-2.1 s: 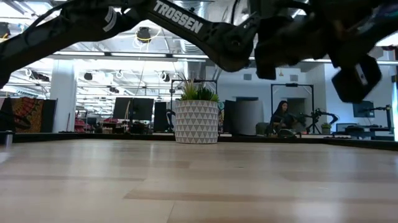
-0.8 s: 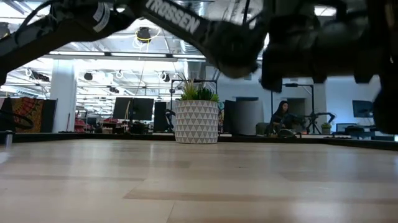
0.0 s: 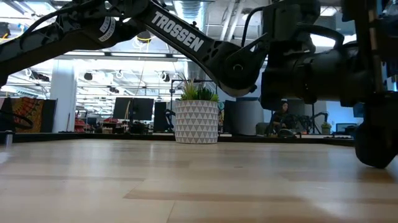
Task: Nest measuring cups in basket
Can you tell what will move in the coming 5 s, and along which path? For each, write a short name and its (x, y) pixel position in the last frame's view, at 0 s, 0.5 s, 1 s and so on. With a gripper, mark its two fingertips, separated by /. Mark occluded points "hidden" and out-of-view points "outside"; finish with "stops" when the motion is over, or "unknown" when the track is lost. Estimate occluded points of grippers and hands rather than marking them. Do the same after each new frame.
stack of colorful measuring cups: hidden hidden (393, 95) (393, 100) (393, 108) (392, 115) stops
robot's left gripper: outside outside outside outside (397, 99)/(392, 54) (367, 90)/(363, 54) (355, 17)/(351, 4) outside (271, 15)/(271, 15) outside (220, 26)/(220, 26)
robot's right gripper: outside outside outside outside outside outside (387, 3)/(388, 5) outside outside outside outside

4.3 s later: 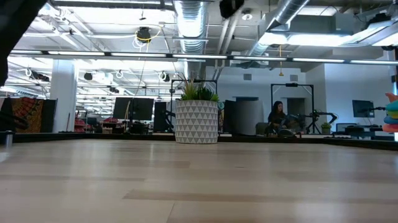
robot's left gripper: outside outside (225, 45)/(225, 45) (228, 48)/(228, 48) (228, 47)/(228, 47) (228, 45)/(228, 45) (221, 6)/(221, 6) (173, 2)/(173, 2) (127, 24)/(127, 24) (130, 50)/(130, 50) (134, 61)/(134, 61)
robot's right gripper: outside outside outside outside outside outside (325, 12)/(325, 12) outside outside outside (293, 27)/(293, 27)

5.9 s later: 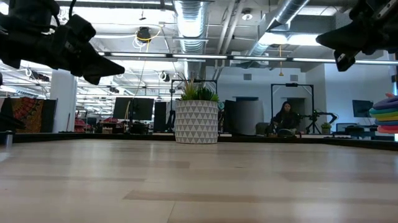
robot's left gripper: (124, 71)/(124, 71) (116, 71)/(116, 71) (114, 77)/(114, 77) (101, 103)/(101, 103) (105, 88)/(105, 88) (103, 68)/(103, 68) (104, 74)/(104, 74) stops
robot's right gripper: (317, 39)/(317, 39) (320, 49)/(320, 49) (315, 55)/(315, 55) (318, 56)/(318, 56) (318, 57)/(317, 58) (318, 58)/(318, 58) (317, 63)/(315, 65) stops

